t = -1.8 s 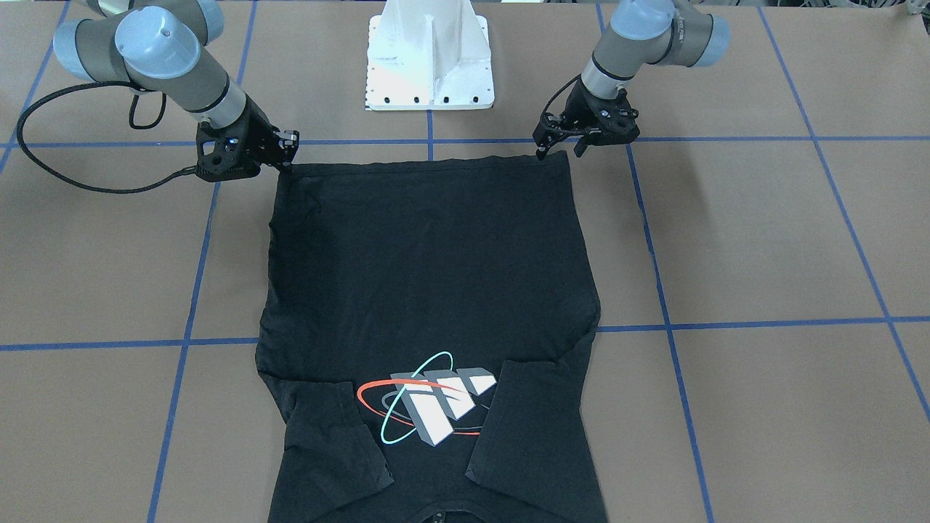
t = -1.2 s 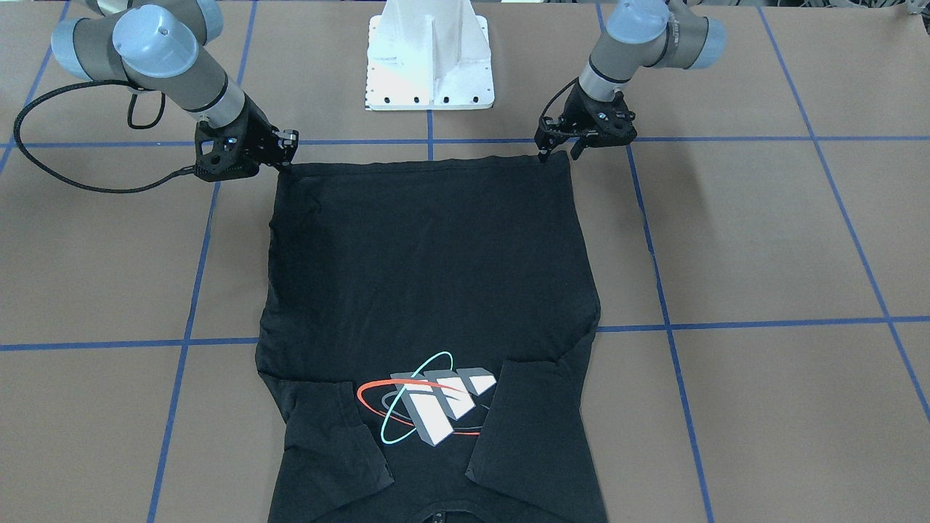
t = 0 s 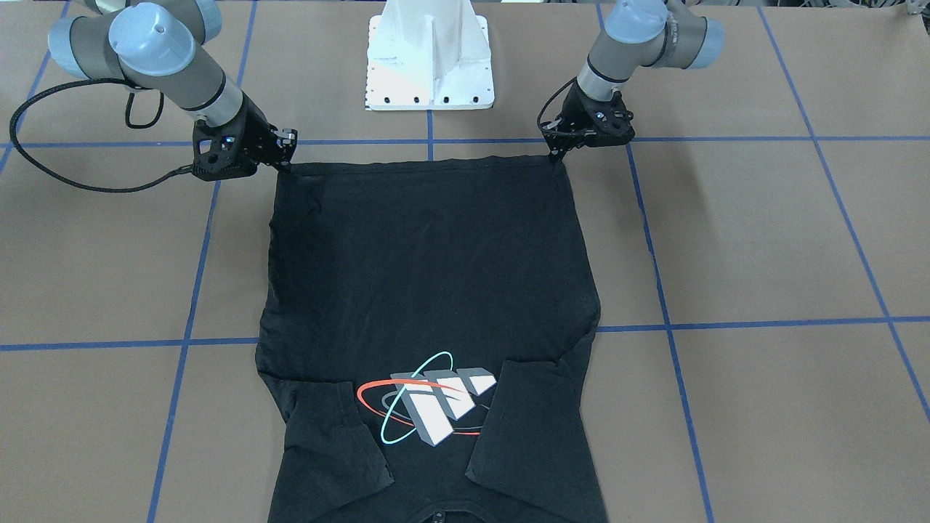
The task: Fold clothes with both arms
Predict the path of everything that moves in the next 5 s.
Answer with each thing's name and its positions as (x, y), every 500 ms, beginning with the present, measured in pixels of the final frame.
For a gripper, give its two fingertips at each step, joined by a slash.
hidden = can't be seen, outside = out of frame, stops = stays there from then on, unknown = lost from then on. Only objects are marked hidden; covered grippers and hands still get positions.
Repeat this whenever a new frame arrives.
black T-shirt: (432, 346) (429, 337) (427, 328) (420, 301) (411, 261) (412, 259) (411, 265) (409, 281) (402, 301) (396, 321) (400, 328)
robot's left gripper: (553, 162)/(552, 162) (554, 159)/(552, 159) (553, 138)/(551, 138) (566, 114)/(565, 114) (573, 91)/(571, 91) (569, 83)/(568, 82) (567, 98)/(565, 98) (581, 130)/(580, 130) (587, 215)/(586, 215) (593, 261)/(592, 261) (619, 302)/(617, 302)
robot's right gripper: (288, 171)/(287, 171) (290, 162)/(289, 163) (287, 131)/(286, 131) (278, 85)/(277, 85) (282, 46)/(281, 46) (294, 49)/(293, 49) (293, 98)/(292, 98) (253, 147)/(252, 147) (198, 191)/(197, 191) (188, 234)/(187, 234) (173, 276)/(172, 276)

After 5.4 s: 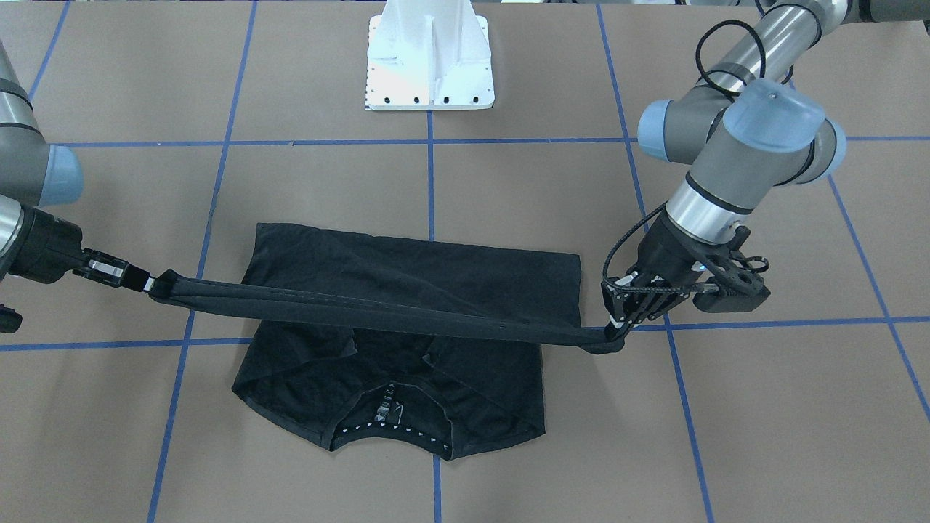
robot's left gripper: (612, 338)/(611, 338) (574, 350)/(573, 350) (539, 357)/(538, 357) (543, 362)/(541, 363) (561, 386)/(559, 386) (567, 401)/(566, 401) (577, 408)/(576, 408) (564, 409)/(563, 410) (564, 411)/(559, 412) (593, 407)/(553, 414) (593, 376)/(544, 384)
robot's right gripper: (169, 291)/(169, 291) (177, 320)/(176, 319) (186, 333)/(186, 332) (185, 348)/(184, 347) (179, 363)/(179, 363) (174, 370)/(173, 369) (171, 371)/(170, 371) (176, 373)/(175, 373) (188, 380)/(173, 371) (201, 379)/(166, 361) (243, 326)/(206, 314)

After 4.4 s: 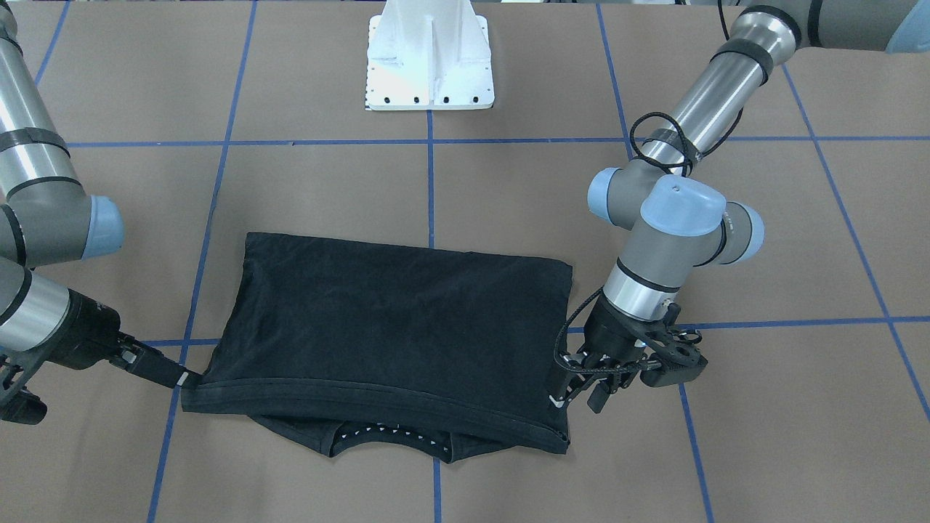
black T-shirt: (395, 341) (395, 341) (395, 341) (395, 341) (395, 341) (396, 341) (397, 339) (398, 337) (405, 310) (413, 277) (421, 244)
robot's left gripper: (591, 409)/(554, 416) (593, 381)/(544, 389) (591, 366)/(541, 373) (589, 364)/(539, 371) (588, 360)/(538, 365) (590, 358)/(541, 364) (589, 357)/(540, 363) (589, 357)/(540, 362) (591, 351)/(543, 355) (595, 332)/(546, 334) (596, 321)/(546, 322)
robot's right gripper: (198, 382)/(165, 364) (236, 338)/(198, 325) (265, 278)/(227, 270) (277, 254)/(240, 248) (283, 249)/(247, 243) (283, 248)/(252, 243) (280, 246)/(258, 242) (282, 224)/(281, 224) (332, 154)/(331, 154) (394, 87)/(393, 87) (412, 67)/(407, 68)

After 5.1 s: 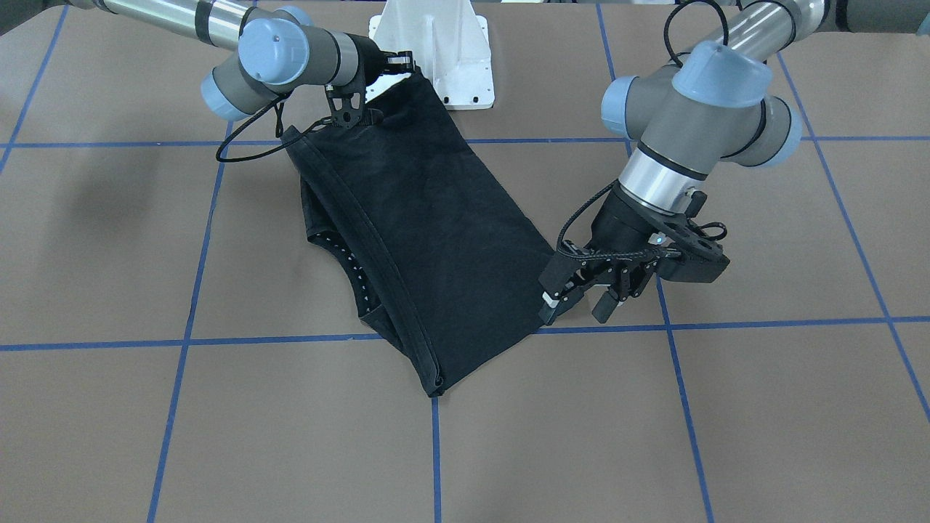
black T-shirt: (423, 237) (424, 237) (425, 237) (426, 237) (426, 237) (426, 237) (431, 246) (438, 259) (443, 280) (448, 301) (451, 310)
robot's left gripper: (596, 320)/(546, 321) (596, 309)/(549, 310) (596, 291)/(553, 296) (590, 287)/(549, 295) (587, 285)/(551, 293) (566, 286)/(552, 289) (555, 284)/(552, 285) (572, 317)/(569, 318) (560, 369)/(557, 369) (553, 407)/(551, 408) (554, 410)/(551, 411)
robot's right gripper: (414, 67)/(404, 68) (418, 78)/(381, 82) (387, 142)/(348, 143) (374, 177)/(337, 177) (371, 182)/(334, 183) (368, 183)/(331, 183) (364, 184)/(327, 184) (362, 185)/(325, 186) (360, 189)/(323, 190) (355, 192)/(319, 192) (347, 197)/(312, 196)

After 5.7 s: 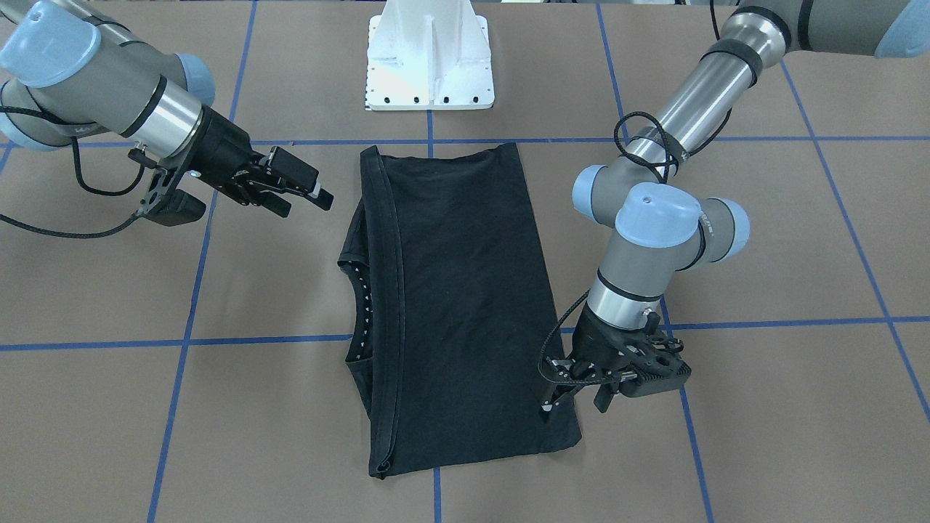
robot's left gripper: (593, 411)/(550, 420) (611, 361)/(561, 362) (614, 333)/(566, 330) (608, 324)/(560, 319) stops
robot's right gripper: (331, 205)/(292, 212) (321, 235)/(273, 247) (352, 227)/(298, 237) (381, 195)/(332, 211) (395, 178)/(350, 197) (393, 179)/(350, 197) (392, 178)/(349, 195) (391, 179)/(348, 196) stops

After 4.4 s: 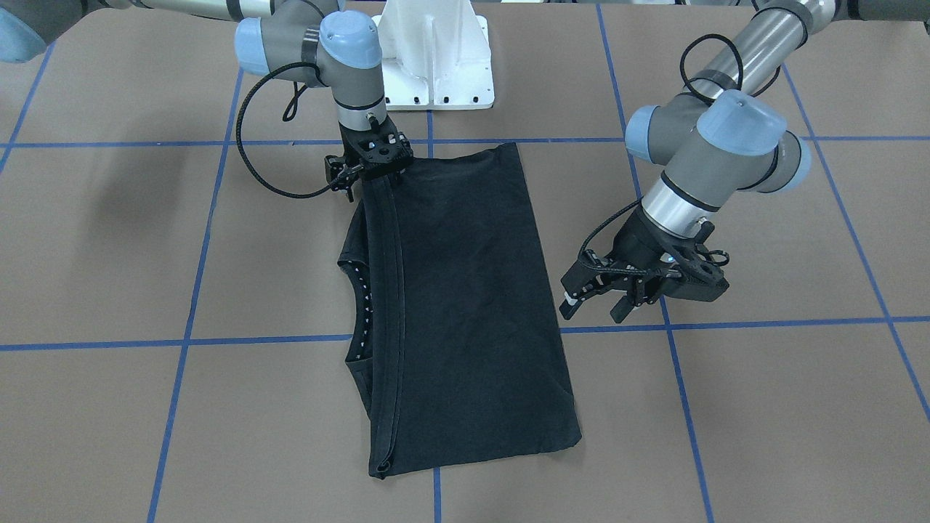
robot's right gripper: (395, 183)/(352, 199) (394, 185)/(352, 200) (390, 187)/(348, 202) (386, 190)/(343, 205) (378, 195)/(334, 210) (369, 199)/(323, 213) (355, 203)/(309, 217) (341, 206)/(294, 219) (338, 200)/(290, 214) (358, 195)/(310, 212) (381, 216)/(332, 232)

